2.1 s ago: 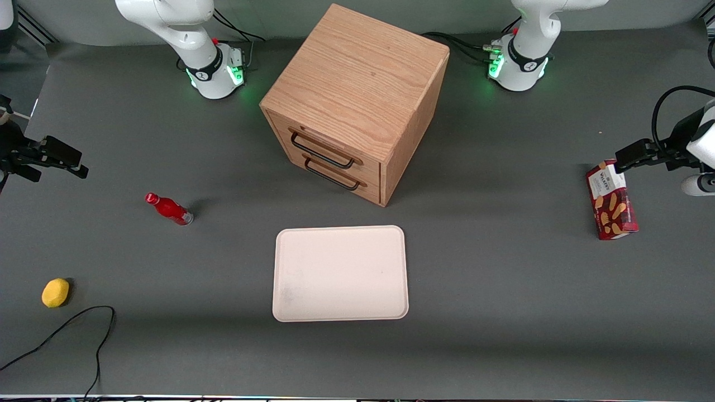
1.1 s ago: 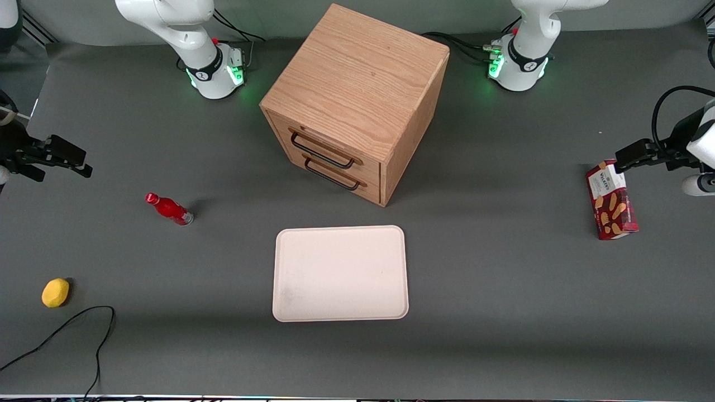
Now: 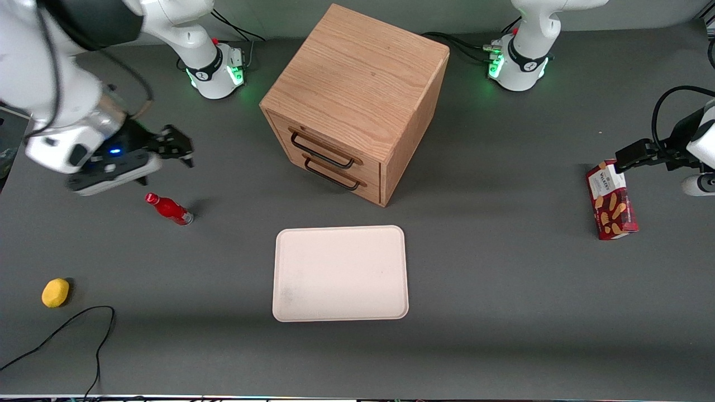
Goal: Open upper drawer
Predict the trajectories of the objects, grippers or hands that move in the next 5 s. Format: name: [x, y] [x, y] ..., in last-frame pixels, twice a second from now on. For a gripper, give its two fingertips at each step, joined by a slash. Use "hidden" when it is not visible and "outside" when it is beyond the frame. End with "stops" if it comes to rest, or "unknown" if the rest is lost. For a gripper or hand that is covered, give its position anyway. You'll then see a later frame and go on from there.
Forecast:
gripper: [149, 181]/[191, 165] [212, 174]/[250, 152] [256, 170]/[289, 146] [273, 165]/[305, 140] [282, 160]/[312, 133] [280, 164]/[307, 135] [285, 163]/[309, 132] [287, 162]/[310, 130] [290, 166]/[311, 134] [292, 171]/[313, 139] [294, 175]/[314, 144]

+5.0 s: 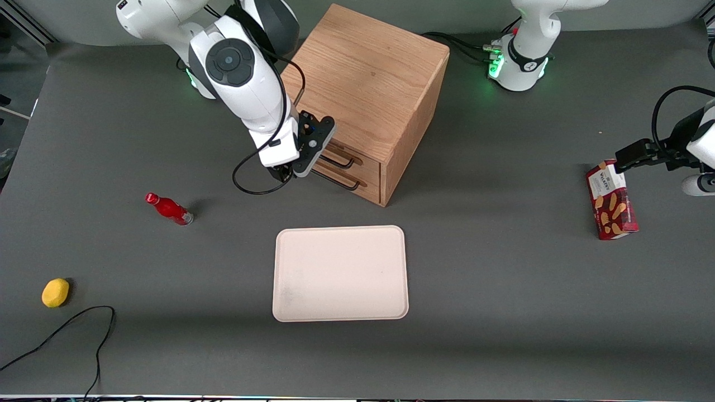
upper wooden drawer with black handle: [349, 104] [349, 104] [349, 104] [349, 104] [349, 104] [349, 104] [349, 104] [348, 105] [343, 113] [337, 123] [332, 132]
gripper: [293, 175]/[314, 144] [295, 179]/[315, 148] [297, 184]/[317, 154] [297, 184]/[317, 155] [298, 183]/[318, 154] [302, 186]/[321, 158] [303, 187]/[322, 159] [304, 190]/[321, 160] [303, 201]/[321, 171] [296, 213]/[314, 182] [288, 222]/[307, 191]

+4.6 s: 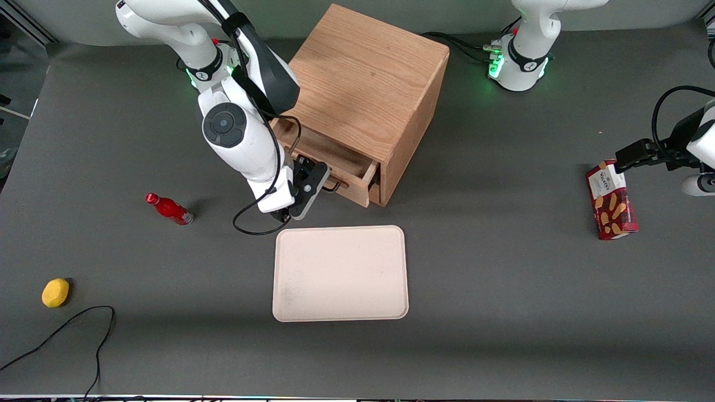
upper wooden drawer with black handle: [336, 124] [331, 133] [326, 141] [321, 149] [317, 155] [314, 160] [311, 166] [309, 170] [307, 173] [303, 180] [300, 185]
gripper: [294, 214]/[313, 183] [287, 223]/[306, 192] [284, 231]/[303, 200] [270, 242]/[290, 210] [267, 245]/[287, 214] [262, 252]/[281, 220] [258, 255]/[279, 223] [253, 260]/[274, 228] [255, 266]/[276, 234] [248, 272]/[269, 240] [245, 277]/[266, 245]

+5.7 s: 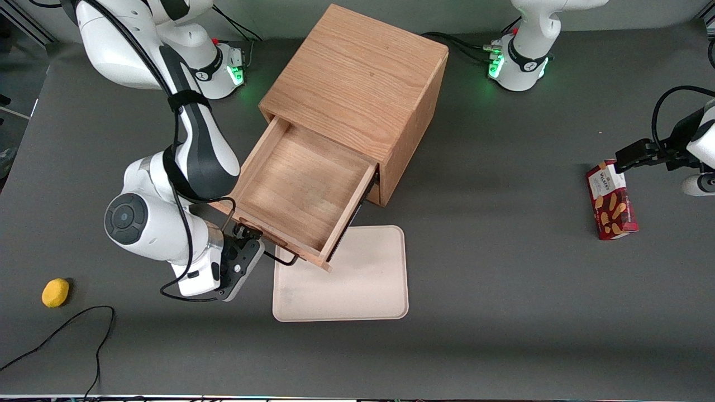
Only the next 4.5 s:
gripper: [239, 281]/[260, 249] [230, 276]/[253, 242] [198, 270]/[229, 236] [161, 234]/[201, 211] [114, 204]/[158, 193] [92, 192]/[134, 184] [79, 187]/[121, 187] [58, 188]/[99, 190] [46, 179]/[88, 181] [48, 179]/[89, 181]

